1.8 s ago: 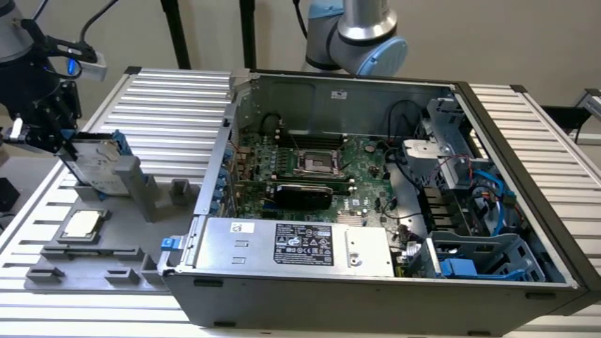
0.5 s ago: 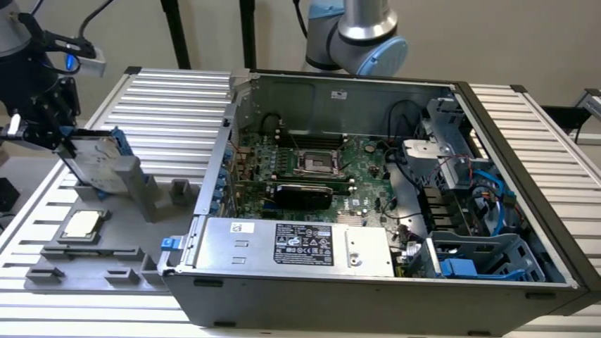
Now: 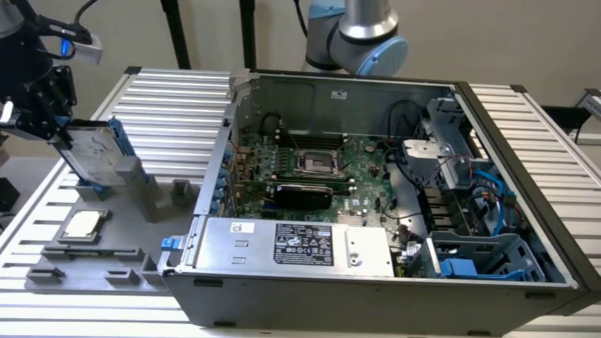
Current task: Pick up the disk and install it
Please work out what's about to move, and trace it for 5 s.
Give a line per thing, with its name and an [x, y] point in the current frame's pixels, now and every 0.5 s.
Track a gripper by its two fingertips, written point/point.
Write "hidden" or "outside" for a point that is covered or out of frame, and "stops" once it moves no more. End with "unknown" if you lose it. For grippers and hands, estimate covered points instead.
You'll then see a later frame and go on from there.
hard disk in blue caddy: [96, 156] [94, 145] [93, 133] [93, 121] [101, 108] [108, 95] [116, 81] [124, 68] [135, 61] [150, 59] [165, 60]
gripper: [73, 138]/[67, 149] [70, 127]/[62, 138] [66, 115]/[59, 126] [64, 103]/[56, 113] [65, 89]/[57, 100] [71, 75]/[62, 85] [79, 59]/[71, 69] [89, 43]/[80, 53] [102, 33]/[93, 43] [117, 31]/[110, 40] [134, 30]/[127, 40]

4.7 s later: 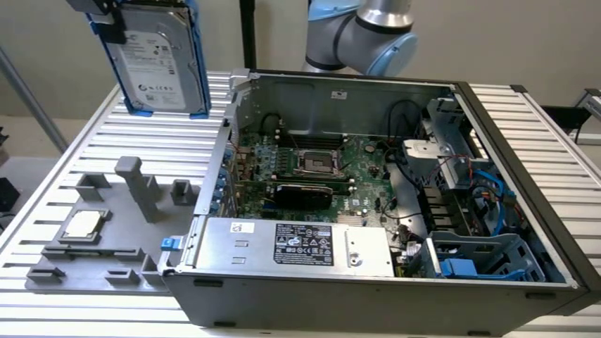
hard disk in blue caddy: [156, 58] [172, 61] [187, 64] [203, 68] [219, 71] [235, 75] [253, 79] [271, 84] [291, 87] [313, 92] [336, 97]
gripper: [124, 30]/[117, 40] [141, 30]/[134, 40] [159, 32]/[153, 41] [174, 36]/[169, 46] [188, 41]/[184, 51] [203, 46]/[199, 57] [219, 50]/[215, 61] [237, 53]/[235, 64] [257, 56]/[256, 68] [278, 60]/[278, 73] [300, 65]/[301, 78]

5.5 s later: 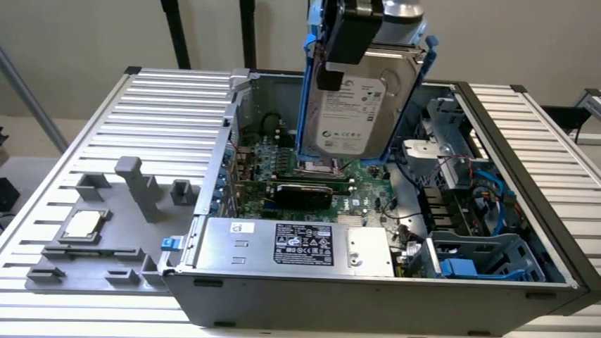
hard disk in blue caddy: [360, 102] [381, 109] [402, 116] [423, 122] [442, 130] [461, 140] [480, 149] [499, 158] [518, 165] [533, 171] [538, 172]
gripper: [322, 71]/[324, 84] [345, 76]/[348, 90] [366, 83]/[370, 97] [387, 90]/[391, 105] [408, 97]/[414, 113] [426, 106]/[434, 123] [444, 116]/[452, 134] [466, 126]/[476, 146] [495, 133]/[507, 153] [522, 136]/[536, 156] [537, 136]/[552, 156]

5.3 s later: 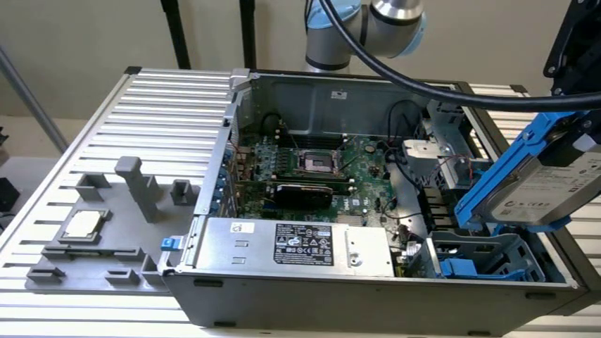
hard disk in blue caddy: [540, 173] [540, 173] [540, 173] [540, 173] [535, 179] [531, 186] [526, 192] [521, 198] [518, 202] [515, 205] [512, 207]
gripper: [537, 136]/[552, 156] [537, 136]/[552, 156] [537, 136]/[552, 156] [537, 136]/[552, 157] [535, 143]/[551, 163] [531, 151]/[546, 171] [522, 158]/[536, 178] [514, 164]/[527, 184] [507, 169]/[520, 188] [504, 172]/[516, 191] [502, 175]/[514, 194]

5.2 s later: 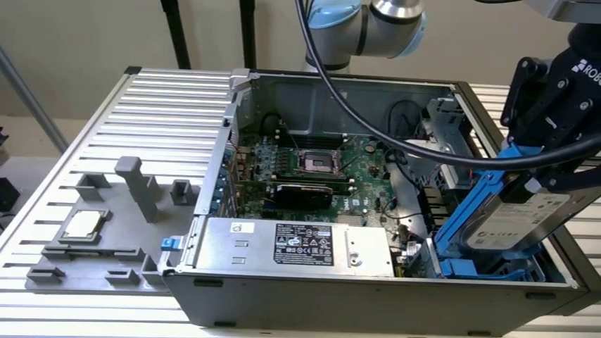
hard disk in blue caddy: [511, 208] [510, 209] [509, 210] [508, 211] [508, 212] [507, 213] [506, 213] [504, 214] [502, 217] [499, 220] [495, 224]
gripper: [501, 176]/[513, 195] [500, 178]/[511, 197] [499, 179]/[510, 198] [498, 180]/[509, 199] [498, 181]/[509, 199] [497, 181]/[509, 200] [496, 181]/[507, 200] [494, 182]/[505, 201] [491, 185]/[502, 203] [489, 188]/[499, 206] [486, 191]/[496, 210]

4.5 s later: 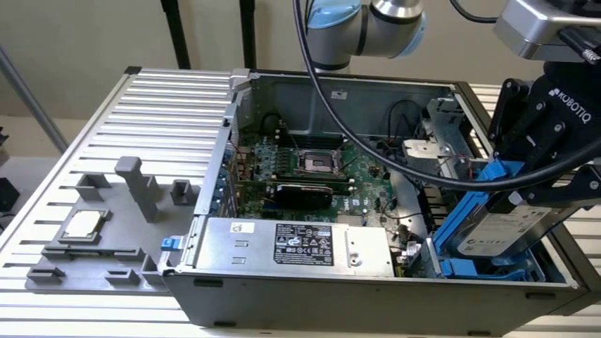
hard disk in blue caddy: [499, 220] [495, 224] [492, 227] [489, 231] [467, 266] stops
gripper: [489, 188]/[499, 206] [486, 191]/[496, 210] [483, 195]/[493, 213] [481, 196]/[490, 215] [478, 195]/[491, 219] [482, 195]/[496, 220] [489, 195]/[503, 220] [491, 199]/[500, 216] [495, 206]/[496, 208] stops

